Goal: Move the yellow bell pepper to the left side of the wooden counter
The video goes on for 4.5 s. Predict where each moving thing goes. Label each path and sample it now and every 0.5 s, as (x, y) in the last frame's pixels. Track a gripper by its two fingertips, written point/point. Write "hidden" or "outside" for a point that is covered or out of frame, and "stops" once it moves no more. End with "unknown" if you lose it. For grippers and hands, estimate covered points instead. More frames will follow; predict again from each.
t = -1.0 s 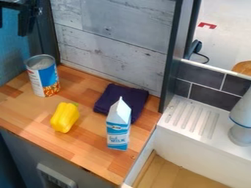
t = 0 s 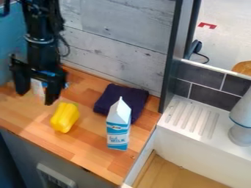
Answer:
yellow bell pepper: (65, 117) (65, 117) (66, 117) (66, 117) (65, 117) (64, 117) (57, 113) (39, 105) (22, 99) (13, 101)
black robot gripper: (21, 95)/(48, 105) (33, 105)/(59, 113) (39, 110)/(62, 118) (43, 114)/(65, 120) (46, 116)/(67, 122) (48, 120)/(68, 125) (42, 120)/(61, 124) (24, 112)/(43, 116) (7, 105)/(23, 109) (0, 105)/(13, 111)

